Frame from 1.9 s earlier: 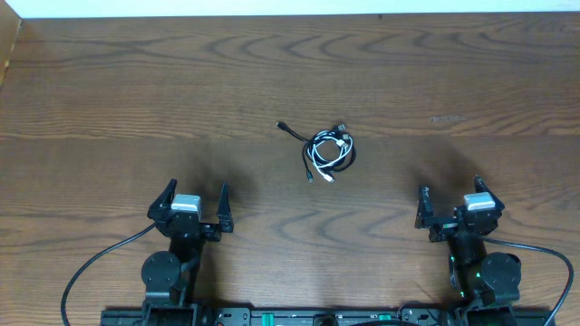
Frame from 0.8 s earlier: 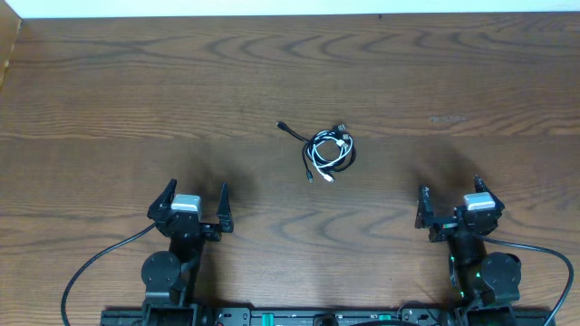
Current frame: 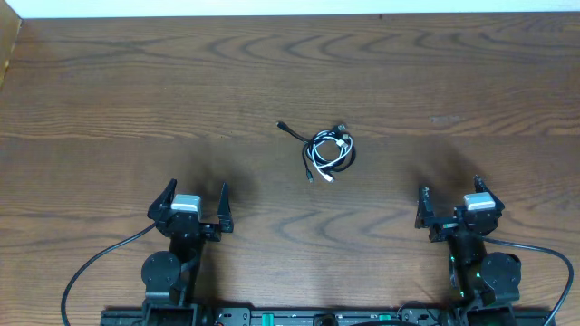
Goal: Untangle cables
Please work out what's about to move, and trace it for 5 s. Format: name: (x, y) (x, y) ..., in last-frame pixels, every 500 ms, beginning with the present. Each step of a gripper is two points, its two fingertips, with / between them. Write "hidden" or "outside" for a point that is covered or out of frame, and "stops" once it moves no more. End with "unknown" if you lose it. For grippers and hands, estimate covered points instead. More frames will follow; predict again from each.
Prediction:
robot's left gripper: (178, 182)/(225, 187) (178, 182)/(225, 187) (178, 182)/(225, 187) (178, 182)/(225, 187) (178, 182)/(225, 187) (178, 191)/(225, 194) (180, 200)/(225, 195) (194, 197)/(237, 189) (201, 179)/(244, 173) (236, 151)/(280, 151) (278, 136)/(314, 139)
robot's right gripper: (421, 186)/(472, 179) (421, 186)/(472, 179) (421, 186)/(472, 179) (421, 186)/(472, 179) (421, 186)/(472, 179) (421, 186)/(472, 179) (421, 186)/(472, 179) (420, 185)/(471, 177) (420, 190)/(466, 188) (412, 176)/(458, 177) (403, 170)/(447, 168)

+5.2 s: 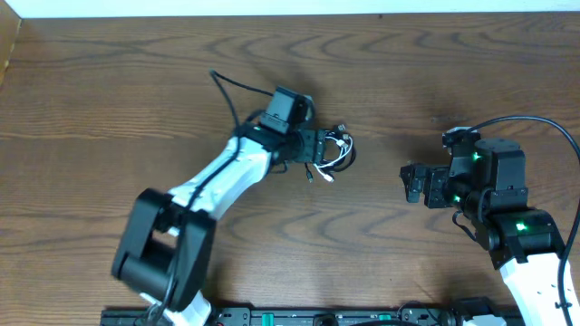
black cable: (324, 151) (330, 172) (333, 205) (339, 222) (333, 193) (334, 181) (335, 169) (335, 159) (333, 160) (331, 160) (329, 192)
white cable: (329, 152) (332, 174) (331, 210) (334, 224) (327, 199) (331, 184) (334, 168) (337, 157) (336, 161) (334, 165) (319, 199)
robot's left gripper: (293, 144)/(325, 148) (315, 165)/(317, 166) (318, 195)/(320, 195) (335, 202)/(336, 202) (351, 189)/(352, 190) (363, 181)/(364, 182) (326, 161)/(348, 169) (304, 176)/(329, 180) (311, 171)/(329, 174) (320, 178)/(322, 178) (314, 181)/(316, 182)
robot's right gripper: (402, 170)/(447, 169) (402, 170)/(447, 169) (386, 180)/(426, 178) (375, 193)/(407, 194) (363, 193)/(394, 194) (350, 190)/(366, 187) (364, 197)/(364, 197) (339, 161)/(339, 161) (333, 162)/(333, 162) (333, 164)/(333, 164) (384, 192)/(384, 192)

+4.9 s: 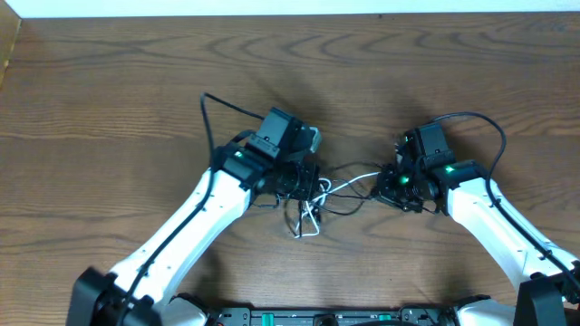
black cable: (332, 193) (320, 189) (323, 179) (347, 192) (370, 202) (351, 203) (343, 217) (343, 218) (341, 217) (339, 215) (337, 214)
white cable: (321, 202) (314, 192) (324, 181) (341, 193) (348, 197) (333, 200) (323, 216) (323, 217) (326, 216) (329, 216) (332, 215)
robot's left gripper: (316, 185)/(317, 185) (295, 164)/(296, 164) (311, 157)/(312, 157) (341, 165)/(342, 166) (343, 170)/(348, 173) (326, 170)/(339, 174) (315, 173)/(329, 176) (308, 190)/(323, 193) (333, 197)/(334, 197) (354, 182)/(355, 183) (353, 188)/(354, 189)
robot's right gripper: (376, 193)/(376, 193) (413, 178)/(425, 186) (381, 172)/(409, 183) (346, 168)/(361, 167) (357, 180)/(357, 180) (336, 172)/(337, 172) (337, 178)/(339, 177) (373, 189)/(382, 191) (366, 189)/(376, 190) (345, 187)/(354, 184) (354, 176)/(354, 176)

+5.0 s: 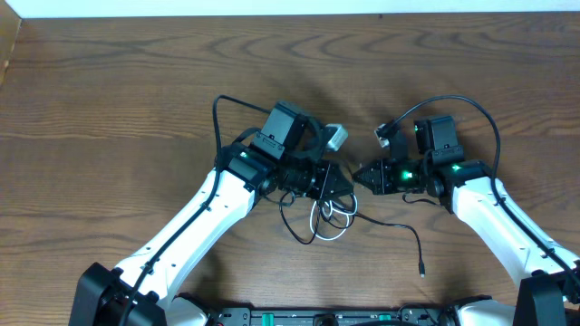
black cable: (337, 214) (337, 212) (336, 213) (345, 205) (348, 200) (347, 199) (346, 202) (358, 204) stops
white cable: (333, 215) (333, 214) (332, 214) (331, 205) (335, 196) (335, 188) (340, 190) stops
robot's left gripper: (349, 189)/(352, 190) (322, 180)/(338, 184) (330, 200)/(332, 200) (340, 193)/(342, 193) (343, 183)/(343, 183) (347, 174)/(348, 175) (348, 175)/(350, 176) (348, 178)/(351, 180) (327, 183)/(335, 186) stops
robot's right gripper: (355, 177)/(355, 177) (364, 187)/(368, 187) (367, 189)/(371, 190) (346, 187)/(351, 185) (356, 176)/(364, 176) (336, 178)/(341, 172) (342, 165)/(345, 166) (395, 194)/(399, 196) (362, 165)/(373, 167) (354, 175)/(362, 176) (362, 181)/(362, 181)

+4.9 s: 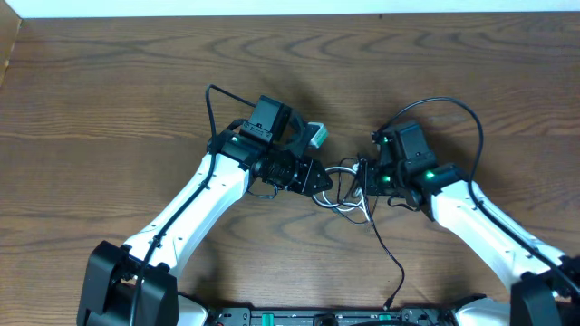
black cable: (359, 204) (355, 209) (347, 203) (340, 194) (329, 202) (324, 197) (327, 201) (328, 202) (328, 202) (327, 198) (319, 193)
white cable: (344, 190) (341, 192) (341, 191) (340, 181) (324, 188) (324, 187) (333, 195) (335, 196) (331, 198) (324, 199) (316, 194)
robot's left gripper: (324, 183)/(332, 186) (324, 186)/(335, 190) (323, 175)/(343, 182) (332, 161)/(352, 169) (312, 179)/(315, 179) (307, 170)/(308, 171) (327, 180)/(328, 181) (328, 180)/(329, 180) (331, 178)/(333, 179) (321, 175)/(322, 175) (320, 174)/(321, 175)
robot's right gripper: (359, 177)/(364, 177) (350, 180)/(350, 180) (344, 177)/(344, 177) (336, 170)/(336, 170) (336, 172)/(336, 172) (353, 166)/(355, 166) (347, 180)/(352, 178) (356, 183)/(359, 182) (356, 186)/(356, 186) (410, 192)/(414, 193) (336, 191)/(349, 182)

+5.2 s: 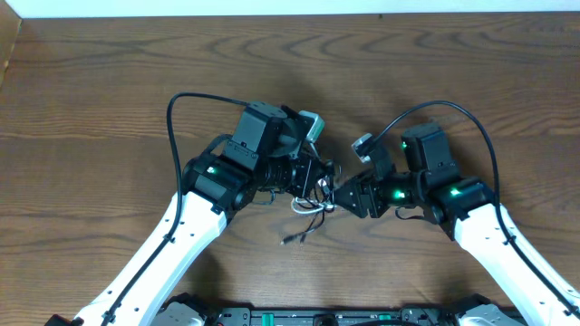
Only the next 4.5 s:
black cable: (315, 194) (319, 190) (325, 177) (310, 192) (314, 192) (307, 197) (319, 196) (342, 194) (343, 181) (332, 183)
white cable: (313, 194) (316, 193) (330, 179) (315, 189) (323, 187) (313, 193) (325, 192) (345, 191) (344, 175) (374, 184)
robot's left gripper: (327, 169)/(328, 170) (324, 161)/(325, 161) (331, 157)/(332, 157) (327, 163)/(329, 163) (332, 164)/(334, 164) (319, 168)/(320, 168) (331, 170)/(332, 171) (314, 186)/(315, 187) (257, 153)/(258, 153) (192, 137)/(193, 137)
robot's right gripper: (330, 197)/(343, 187) (325, 215)/(333, 204) (366, 207)/(381, 204) (331, 196)/(345, 187) (348, 191)/(348, 191) (336, 192)/(350, 186) (347, 176)/(350, 174) (425, 204)/(425, 204) (460, 205)/(460, 205) (500, 212)/(500, 212)

